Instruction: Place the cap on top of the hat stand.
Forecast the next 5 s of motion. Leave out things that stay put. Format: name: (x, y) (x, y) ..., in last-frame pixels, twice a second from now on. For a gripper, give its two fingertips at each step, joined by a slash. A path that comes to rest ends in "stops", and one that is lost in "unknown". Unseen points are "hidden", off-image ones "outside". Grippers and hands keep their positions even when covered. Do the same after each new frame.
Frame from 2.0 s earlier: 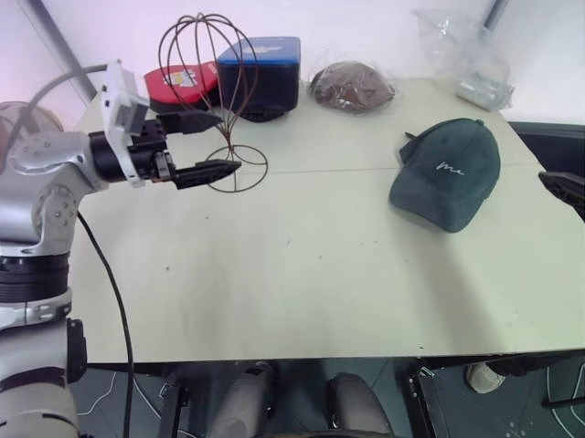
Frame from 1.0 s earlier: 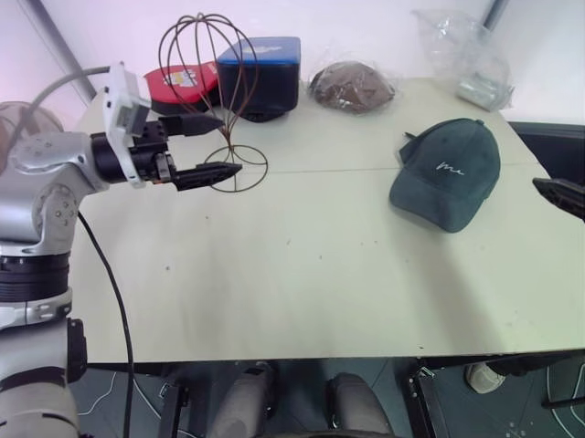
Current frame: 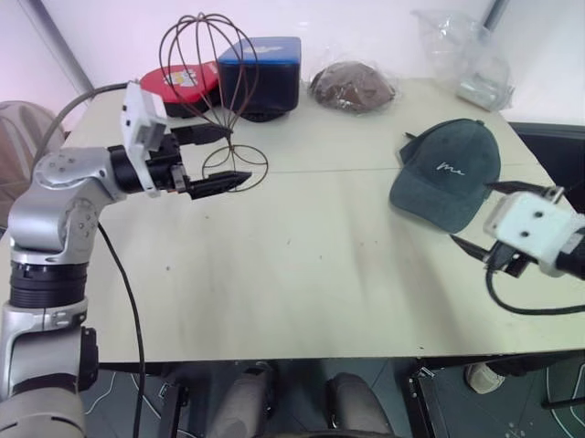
dark green baseball cap: (447, 173) (447, 173) (447, 173) (445, 173) (448, 172) (449, 173) (450, 174) (450, 169) (449, 137) (451, 89) (357, 26)
left gripper: (233, 131)/(252, 174) (228, 137)/(249, 181) (226, 140)/(249, 184) (224, 140)/(248, 184) (221, 139)/(247, 183) (219, 138)/(245, 183) (218, 138)/(243, 182) (218, 138)/(243, 182) (212, 139)/(238, 181) (204, 141)/(230, 180) (147, 148)/(183, 175)
right gripper: (450, 235)/(484, 184) (438, 246)/(466, 199) (434, 253)/(457, 208) (444, 235)/(467, 193) (437, 249)/(456, 213) (444, 241)/(464, 206) (451, 234)/(473, 200) (462, 224)/(470, 213) (466, 193)/(471, 187) (474, 151)/(478, 144) (393, 74)/(398, 67)

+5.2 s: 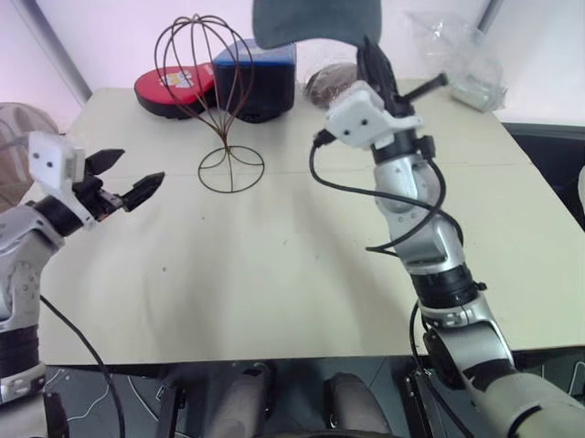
dark green baseball cap: (320, 1) (254, 0) (179, 0) (155, 8) (166, 32) (179, 49) (183, 76) (182, 89) (174, 93) (183, 85) (190, 79)
left gripper: (124, 151)/(165, 173) (116, 164)/(156, 183) (124, 148)/(165, 170) (127, 152)/(168, 178) (110, 156)/(154, 184) (93, 156)/(142, 183) (88, 157)/(138, 180) (93, 157)/(141, 179) (96, 159)/(144, 181) (95, 157)/(143, 181) (93, 154)/(138, 183)
right gripper: (361, 44)/(367, 36) (306, 12)/(312, 5) (234, 22)/(239, 14) (211, 56)/(215, 48) (220, 97)/(223, 90) (229, 109)/(231, 102) (234, 132)/(236, 125) (234, 149)/(237, 142) (221, 162)/(228, 148) (242, 172)/(259, 142) (279, 170)/(301, 126)

